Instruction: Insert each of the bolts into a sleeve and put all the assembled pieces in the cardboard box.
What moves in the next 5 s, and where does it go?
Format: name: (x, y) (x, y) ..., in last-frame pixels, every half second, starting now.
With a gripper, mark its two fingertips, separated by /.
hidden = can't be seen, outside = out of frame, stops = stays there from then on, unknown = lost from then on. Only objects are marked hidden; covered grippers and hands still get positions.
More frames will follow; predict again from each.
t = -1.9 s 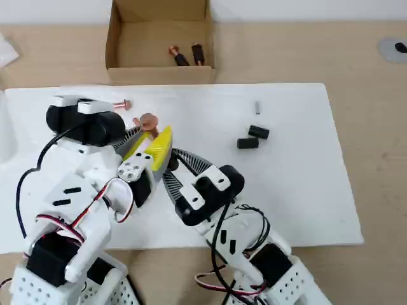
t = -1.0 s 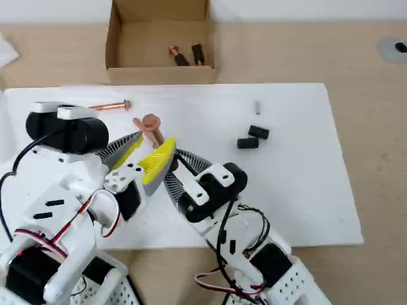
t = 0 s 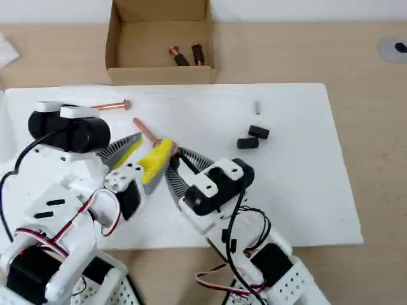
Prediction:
copper bolt: (172, 152) (176, 94) hidden hidden hidden (146, 62) (140, 64) (137, 65) hidden hidden hidden
black sleeve: (174, 161) (177, 104) hidden hidden hidden (148, 64) (143, 66) (140, 67) hidden hidden hidden
assembled bolt and sleeve: (180, 58) (180, 58) hidden hidden hidden hidden hidden (188, 55) stops
left gripper: (142, 133)/(171, 138) (100, 126)/(111, 128) (86, 129)/(90, 129) (89, 132)/(92, 133) (89, 133)/(95, 134) (90, 136)/(108, 134) (94, 103)/(110, 107) (100, 88)/(114, 101) (107, 95)/(119, 112) (112, 94)/(121, 108) (114, 95)/(121, 106)
right gripper: (167, 164)/(179, 148) (169, 105)/(182, 95) (164, 43)/(177, 37) (164, 20)/(178, 15) (173, 35)/(189, 30) (173, 39)/(205, 28) (216, 45)/(241, 38) (256, 50)/(275, 48) (280, 55)/(298, 55) (279, 55)/(296, 56) (259, 54)/(277, 53)

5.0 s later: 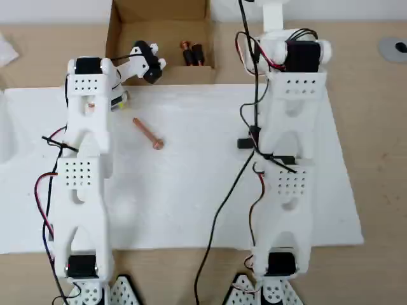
copper bolt: (109, 101) (108, 106) hidden hidden hidden (72, 111) (72, 114) (73, 117) stops
black sleeve: (248, 144) (248, 144) (248, 144) (248, 144) (248, 144) (248, 144) (248, 144) (248, 144) (247, 144) (233, 119) (231, 116)
left gripper: (114, 95)/(121, 106) (115, 98)/(121, 109) (105, 81)/(111, 87) (92, 78)/(100, 79) (82, 94)/(91, 93) (71, 109)/(82, 107) (70, 115)/(81, 111) (71, 118)/(82, 114) stops
right gripper: (259, 54)/(277, 53) (259, 54)/(277, 53) (250, 75)/(268, 73) (248, 100)/(262, 91) (252, 117)/(262, 100) (257, 135)/(262, 109) (256, 139)/(261, 113) (253, 139)/(259, 114) (252, 139)/(259, 116) (251, 138)/(258, 119) (254, 142)/(258, 127)

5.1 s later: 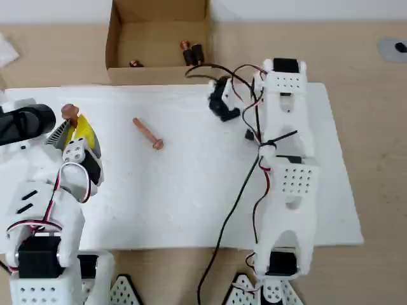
copper bolt: (72, 118) (72, 118) (72, 118) (93, 113) (119, 97) (166, 66) (200, 71) (214, 82) (212, 88) (207, 93) (203, 96)
black sleeve: (256, 136) hidden (294, 89) (281, 110) (261, 125) (228, 127) (219, 131) (216, 135) (213, 137) (210, 139) (207, 140)
black sleeve: (230, 115) (238, 130) (247, 144) (249, 148) (250, 150) hidden hidden hidden hidden hidden hidden
left gripper: (71, 119)/(81, 115) (71, 119)/(81, 115) (71, 119)/(81, 115) (90, 115)/(103, 110) (115, 99)/(130, 96) (161, 67)/(177, 66) (195, 73)/(212, 72) (209, 85)/(225, 84) (207, 90)/(223, 89) (202, 93)/(217, 93) (198, 95)/(214, 96)
right gripper: (254, 142)/(258, 128) (280, 79)/(291, 70) (282, 98)/(305, 92) (271, 117)/(290, 114) (253, 131)/(269, 127) (220, 132)/(237, 126) (210, 136)/(227, 129) (207, 141)/(223, 132) (205, 143)/(220, 133) (202, 144)/(217, 133) (200, 146)/(215, 133)

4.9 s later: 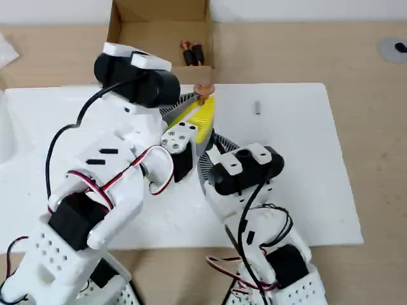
copper bolt: (203, 97) (206, 95) (207, 94) (208, 92) (208, 96) (206, 100) (205, 104) (205, 122) (205, 123) (202, 62) (200, 25)
black sleeve: (207, 140) (207, 140) (207, 140) (207, 140) (207, 141) (206, 141) (206, 141) (207, 141) (205, 130) (201, 72) (199, 38)
left gripper: (198, 95)/(213, 96) (201, 95)/(216, 95) (203, 94)/(217, 94) (203, 92)/(218, 93) (204, 96)/(218, 97) (202, 100)/(216, 101) (199, 104)/(215, 105) (192, 111)/(213, 115) (168, 100)/(189, 104) (135, 103)/(153, 106) (118, 111)/(135, 113)
right gripper: (200, 146)/(215, 133) (200, 146)/(215, 133) (200, 146)/(215, 133) (200, 146)/(215, 134) (200, 147)/(215, 135) (199, 147)/(215, 135) (199, 146)/(215, 135) (199, 145)/(215, 135) (196, 132)/(213, 124) (192, 78)/(209, 69) (185, 36)/(200, 28)

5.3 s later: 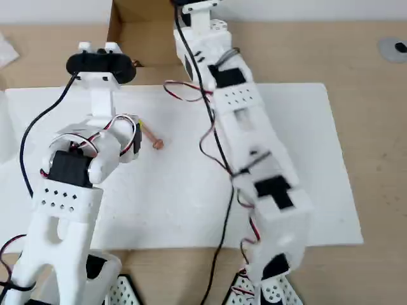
copper bolt: hidden hidden hidden (170, 62) (162, 64) (157, 64) stops
copper bolt: (148, 133) (148, 133) (148, 133) (148, 133) (148, 133) (148, 132) (149, 130) (149, 127) (149, 125) hidden hidden
left gripper: (122, 121)/(140, 122) (123, 121)/(141, 123) (123, 121)/(141, 123) (124, 121)/(142, 125) (132, 118)/(145, 130) (137, 115)/(146, 134) (138, 113)/(145, 134) (140, 111)/(144, 135) (144, 111)/(147, 135) (150, 116)/(154, 134) (152, 108)/(161, 117)
right gripper: (178, 22)/(192, 18) (181, 42)/(195, 38) (182, 53)/(202, 48) (191, 57)/(224, 47) (243, 56)/(267, 52) (281, 57)/(300, 56) (300, 59)/(319, 60) (319, 61)/(337, 64) (330, 63)/(348, 66) stops

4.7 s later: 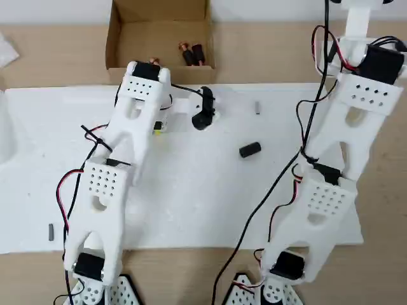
copper bolt: hidden (146, 112) (144, 114) (140, 118) (138, 124) (140, 138) (142, 149) (143, 152) stops
left gripper: (153, 118)/(157, 133) (151, 102)/(164, 105) (146, 99)/(161, 99) (140, 105)/(151, 108) (135, 112)/(143, 119) (139, 123)/(144, 136) (140, 132)/(148, 146) (137, 130)/(158, 127) (138, 128)/(148, 127) (144, 135)/(128, 151) (144, 148)/(134, 164)
right gripper: (329, 64)/(347, 67) (326, 62)/(344, 66) (324, 61)/(342, 65) (324, 61)/(342, 65) (324, 61)/(342, 65) (324, 61)/(342, 65) (324, 61)/(342, 65) (324, 61)/(342, 65) (324, 61)/(342, 65) (323, 62)/(341, 66) (321, 64)/(339, 67)

